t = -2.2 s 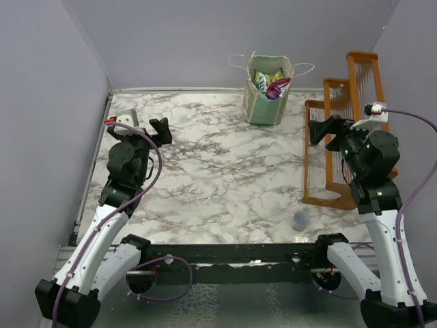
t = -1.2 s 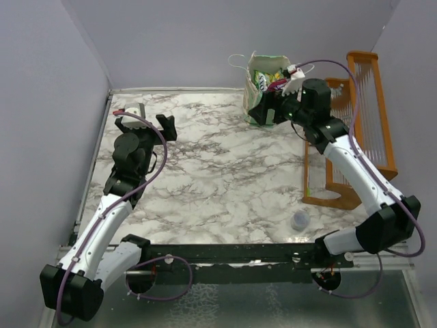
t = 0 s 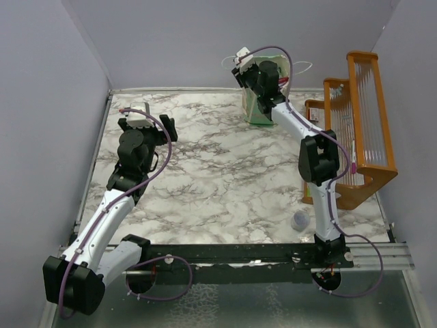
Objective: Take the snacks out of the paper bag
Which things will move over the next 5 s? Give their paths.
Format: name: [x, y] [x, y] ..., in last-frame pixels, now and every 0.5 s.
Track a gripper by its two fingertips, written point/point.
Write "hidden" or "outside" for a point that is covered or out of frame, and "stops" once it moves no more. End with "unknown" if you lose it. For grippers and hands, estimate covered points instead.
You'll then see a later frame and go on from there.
green paper bag: [266, 91] [254, 99] [219, 123] [191, 151] [193, 150] stops
purple candy packet: [279, 86] [267, 93] [231, 112] [204, 139] [207, 138] [209, 136] [209, 136] hidden [207, 137] [239, 128] [263, 131]
green candy packet: hidden [257, 87] [216, 113] [187, 145] [190, 145] stops
robot's left gripper: [144, 120]/[171, 118] [141, 121]/[168, 118] [139, 142]/[162, 134] [142, 160]/[157, 150] [143, 169]/[156, 157] [164, 176]/[178, 165] [173, 169]/[178, 166] [172, 171]/[176, 169] [177, 171]/[180, 169] [179, 170]/[181, 168] [178, 165]/[181, 164]
robot's right gripper: [234, 72]/[241, 66] [222, 80]/[222, 80] [194, 145]/[195, 144] [172, 184]/[174, 180] [188, 176]/[201, 154] [202, 161]/[223, 142] [204, 150]/[221, 137] [204, 150]/[212, 142] [204, 142]/[205, 141] [230, 116]/[231, 115] [270, 124]/[271, 124]

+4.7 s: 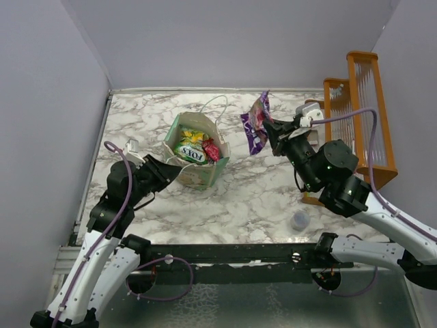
green paper bag: [196, 150] [196, 150] [196, 150] [196, 150] [196, 150] [196, 150] [197, 150] [197, 150] [198, 150] [174, 164] [177, 163]
purple candy packet: [256, 123] [269, 139] [277, 122] [281, 111] hidden hidden [277, 120] stops
green candy packet: [192, 147] [192, 147] [192, 147] [192, 147] [192, 147] [192, 147] [192, 146] [193, 146] [198, 137] [184, 157] [184, 165]
red snack packet: [212, 150] [212, 150] [212, 150] [212, 150] [212, 150] [212, 150] [212, 150] [212, 149] hidden [192, 167] [182, 181]
robot's left gripper: [179, 169]/[181, 167] [179, 162]/[183, 159] [183, 164]/[186, 159] [184, 158]/[185, 155] [182, 154]/[183, 152] [183, 150]/[183, 150] [182, 147]/[182, 147] [181, 147]/[181, 147] [179, 131]/[179, 131] [152, 108]/[152, 108] [177, 131]/[177, 131]
robot's right gripper: [264, 119]/[266, 118] [270, 121]/[271, 121] [270, 112]/[271, 112] [278, 110]/[279, 109] [243, 123]/[259, 117] [251, 131]/[271, 124] [231, 123]/[246, 116] [216, 114]/[222, 110] [217, 110]/[217, 110] [205, 141]/[205, 141] [210, 188]/[211, 187]

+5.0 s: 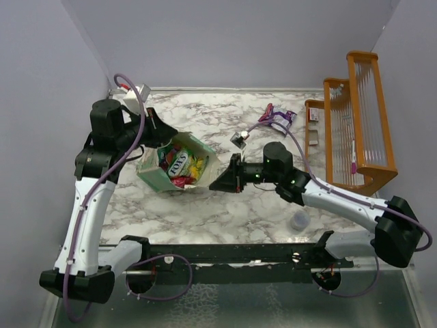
green paper bag: [178, 163] [182, 174] [183, 176] [184, 176] [184, 176] [183, 174] [181, 171] stops
green candy packet: [184, 165] [188, 176] [193, 181] [191, 183] [191, 182] [191, 180] [192, 179] [192, 175] [193, 157] [233, 130] [239, 133]
purple candy packet: [171, 156] [176, 165] [184, 169] [183, 171] hidden hidden hidden [180, 166] [184, 170] stops
red snack packet: [182, 181] [180, 190] [185, 193] [185, 193] [187, 193] [190, 191] [189, 189] [189, 188] [189, 182] stops
robot's left gripper: [176, 130]/[176, 130] [181, 138]/[181, 138] [183, 143]/[183, 143] [183, 143]/[183, 143] [183, 143]/[183, 143] [183, 145]/[183, 145] [183, 147]/[183, 147] [181, 147]/[181, 147] [180, 147]/[180, 147] [175, 146]/[176, 146] [172, 149]/[172, 149]
robot's right gripper: [210, 187]/[210, 186] [225, 186]/[236, 174] [210, 179]/[213, 156] [195, 188]/[192, 167] [191, 176]/[190, 163] [193, 177]/[193, 164] [195, 168]/[195, 167] [195, 167]/[195, 166] [197, 146]/[197, 145] [240, 124]/[241, 123] [258, 127]/[259, 127]

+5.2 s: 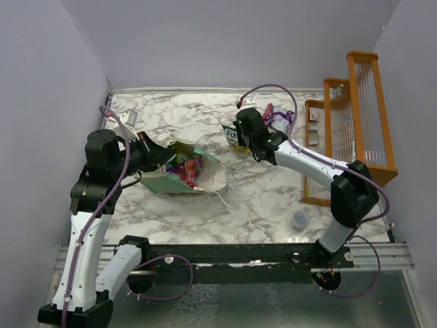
green candy packet: [238, 137] [257, 133] [273, 136] [277, 135] stops
purple candy packet: [186, 169] [188, 175] [190, 177] [192, 177] [192, 177] [191, 179] [189, 181] [187, 183] [190, 184] [209, 170] [243, 137]
green candy packet: [178, 160] [182, 163] [186, 164] [188, 164] [188, 164] [189, 164] [189, 165] [190, 166] [189, 166] [186, 164] [185, 165]
red snack packet: [190, 182] [188, 188] [190, 190] [190, 190] [190, 190] [190, 189] hidden hidden [188, 195] hidden [190, 185]
robot's left gripper: [173, 151]/[173, 151] [178, 157]/[178, 157] [182, 168]/[182, 168] [182, 169]/[182, 169] [183, 166]/[183, 166] [184, 166]/[184, 166] [183, 167]/[183, 168] [183, 168]/[183, 168] [180, 166]/[180, 166] [171, 163]/[171, 163] [169, 163]/[169, 163]
robot's right gripper: [242, 133]/[243, 132] [271, 136]/[273, 136] [271, 132]/[285, 133] [223, 181]/[232, 167] [209, 203]/[207, 180] [202, 190]/[194, 169] [198, 183]/[194, 173] [200, 184]/[199, 181] [201, 184]/[201, 181] [225, 186]/[225, 184] [262, 143]/[264, 142]

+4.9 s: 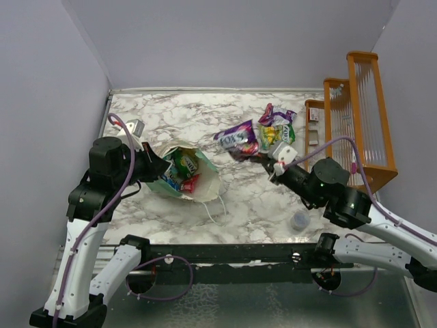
green paper bag: [184, 172] [189, 180] [188, 183] [186, 182] [183, 182] [182, 181] stops
purple candy packet: [237, 139] [264, 143] [275, 171] [276, 172] stops
green candy packet: [184, 163] [189, 172] [191, 178] [191, 177] [189, 176] [189, 174] [189, 174] hidden hidden hidden [184, 180]
red snack packet: [189, 184] [192, 190] [192, 194] [191, 194] [191, 193] [190, 193] [190, 195] hidden hidden [184, 198] [179, 200]
blue snack packet: [171, 182] [175, 190] [177, 195] [177, 194] [176, 194] [176, 193] [175, 193] hidden hidden hidden hidden
robot's left gripper: [169, 163]/[169, 163] [181, 177]/[181, 177] [182, 185]/[182, 185] [181, 185]/[181, 185] [176, 181]/[176, 181] [175, 179]/[175, 179] stops
robot's right gripper: [255, 152]/[256, 151] [266, 147]/[269, 146] [260, 156]/[262, 156] [245, 164]/[261, 154] [214, 215]/[218, 189] [198, 213]/[195, 191] [188, 196]/[182, 174] [183, 185]/[179, 163] [183, 176]/[181, 165] [184, 174]/[183, 173] [184, 180]/[184, 178]

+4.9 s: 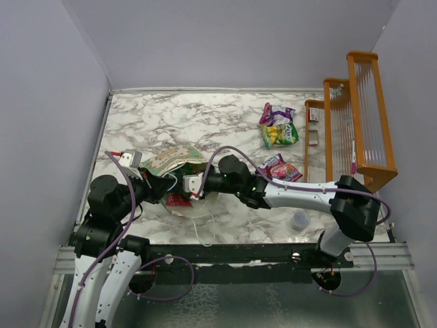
green candy packet: [183, 178] [189, 188] [220, 195] [254, 195] [272, 212] [268, 215] [266, 209] stops
robot's left gripper: [172, 178]/[172, 178] [172, 178]/[172, 178] [172, 178]/[172, 178] [172, 178]/[172, 178] [172, 179]/[172, 179] [172, 179]/[172, 179] [178, 185]/[179, 185] [178, 195]/[178, 195] [182, 196]/[182, 196] [182, 194]/[182, 194] [181, 191]/[181, 191]
robot's right gripper: [184, 178]/[184, 177] [186, 179]/[186, 178] [223, 188]/[223, 186] [263, 158]/[264, 157] [274, 196]/[275, 196] [266, 195]/[267, 195] [242, 172]/[263, 165] [218, 218]/[222, 193] [196, 218]/[196, 202] [186, 218]/[186, 197] [176, 203]/[178, 190]

